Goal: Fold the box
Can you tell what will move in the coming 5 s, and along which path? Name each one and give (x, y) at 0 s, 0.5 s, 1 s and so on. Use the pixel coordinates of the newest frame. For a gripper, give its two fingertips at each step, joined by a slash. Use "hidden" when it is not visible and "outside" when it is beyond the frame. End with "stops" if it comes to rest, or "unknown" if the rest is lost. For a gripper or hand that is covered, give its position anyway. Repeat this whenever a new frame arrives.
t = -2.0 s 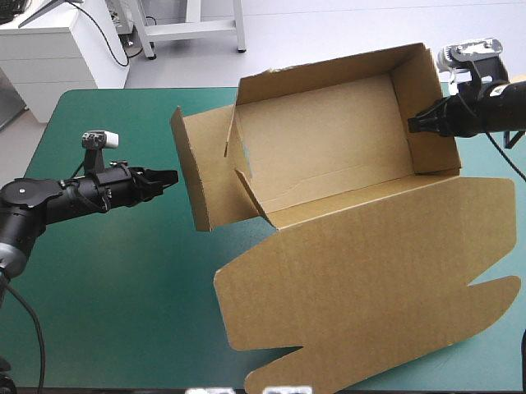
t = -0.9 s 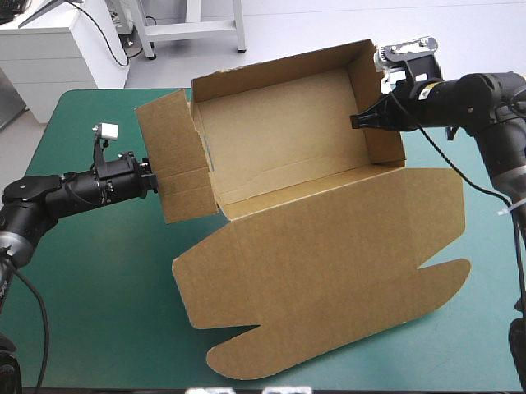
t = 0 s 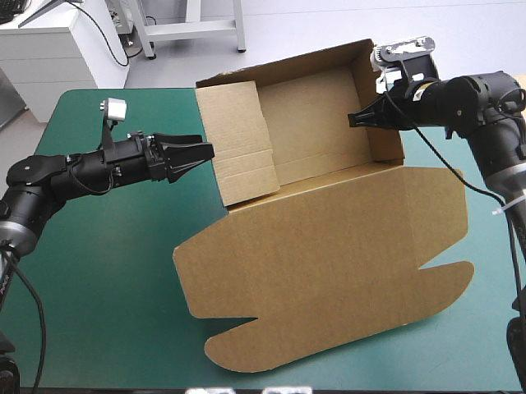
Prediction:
brown cardboard box: (315, 207) (314, 202) (310, 192) (306, 191) (301, 224) (299, 260) (296, 265) stops
left gripper: (202, 139)/(214, 151) (215, 134)/(231, 143) (216, 131)/(237, 139) (210, 132)/(228, 139) (205, 161)/(218, 162) (214, 193)/(226, 195) (214, 198)/(226, 200) (209, 201)/(237, 209) (210, 173)/(225, 188) (213, 142)/(210, 163) (178, 176)/(178, 206)
right gripper: (367, 116)/(377, 114) (368, 114)/(378, 112) (362, 111)/(372, 109) (361, 111)/(371, 109) (356, 138)/(366, 137) (353, 181)/(363, 179) (351, 188)/(361, 187) (335, 192)/(367, 184) (335, 182)/(379, 172) (337, 171)/(391, 159) (336, 173)/(389, 161)

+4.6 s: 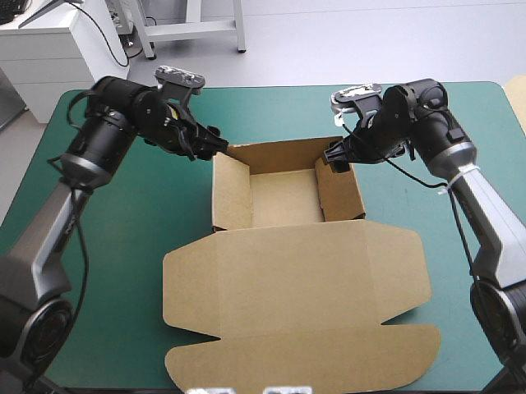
brown cardboard box: (296, 268) (296, 268) (296, 268) (298, 270) (310, 275) (397, 253) (485, 230) (500, 231) (505, 230) stops
left gripper: (214, 133)/(205, 156) (165, 193)/(168, 225) (117, 251)/(131, 293) (109, 294)/(123, 338) (107, 308)/(120, 353) stops
right gripper: (338, 168)/(394, 156) (335, 175)/(387, 163) (332, 182)/(379, 171) (340, 186)/(360, 181) (345, 188)/(356, 184) outside outside outside outside outside (448, 151)/(465, 129)

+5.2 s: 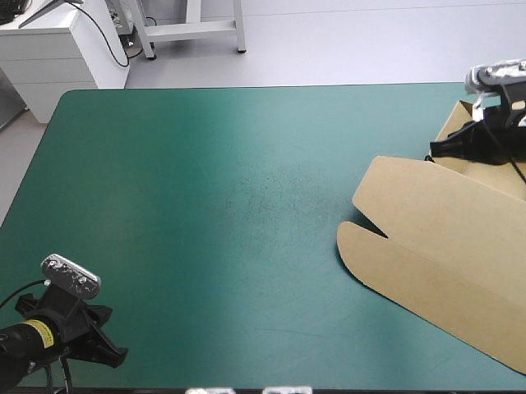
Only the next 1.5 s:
left gripper: (111, 311)/(123, 356) (117, 314)/(127, 359) (121, 321)/(129, 369) (125, 327)/(132, 380)
right gripper: (448, 151)/(465, 129) (436, 272)/(447, 238) (427, 321)/(443, 279) (419, 369)/(438, 318)

